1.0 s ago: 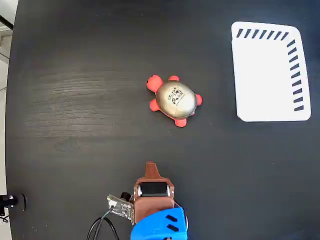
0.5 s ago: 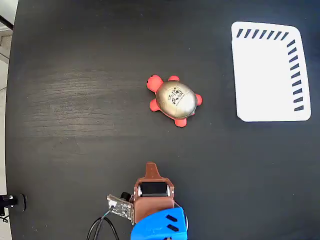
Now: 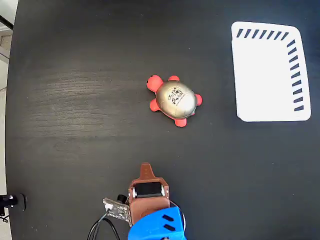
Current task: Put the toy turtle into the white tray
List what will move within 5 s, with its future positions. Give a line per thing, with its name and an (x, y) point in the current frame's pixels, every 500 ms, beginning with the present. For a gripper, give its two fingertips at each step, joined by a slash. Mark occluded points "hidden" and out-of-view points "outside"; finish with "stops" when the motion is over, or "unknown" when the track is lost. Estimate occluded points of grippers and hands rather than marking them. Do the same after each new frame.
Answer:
red toy turtle with gold shell: (174, 100) (174, 100) (174, 100) (174, 100) (174, 100) (174, 100) hidden (175, 98) (192, 81) (269, 66) (274, 64)
brown gripper on blue arm: (146, 166)/(146, 163) (148, 156)/(147, 153) (161, 128)/(162, 124) (165, 119)/(170, 103) (167, 116)/(182, 86) (174, 117)/(189, 85) (167, 115)/(183, 85) (171, 112)/(183, 86) (187, 95)/(201, 68) (261, 79)/(284, 60) (264, 77)/(289, 60)

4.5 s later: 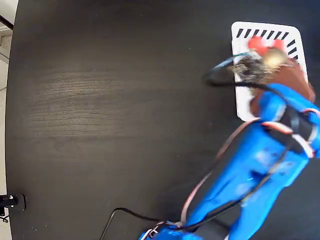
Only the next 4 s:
brown gripper on blue arm: (266, 78)/(290, 59) (264, 77)/(289, 60) (263, 75)/(288, 60) (260, 73)/(284, 60) (251, 66)/(266, 53) (195, 76)/(201, 67) (153, 102)/(154, 96) (151, 131)/(151, 127) (149, 160)/(149, 157)

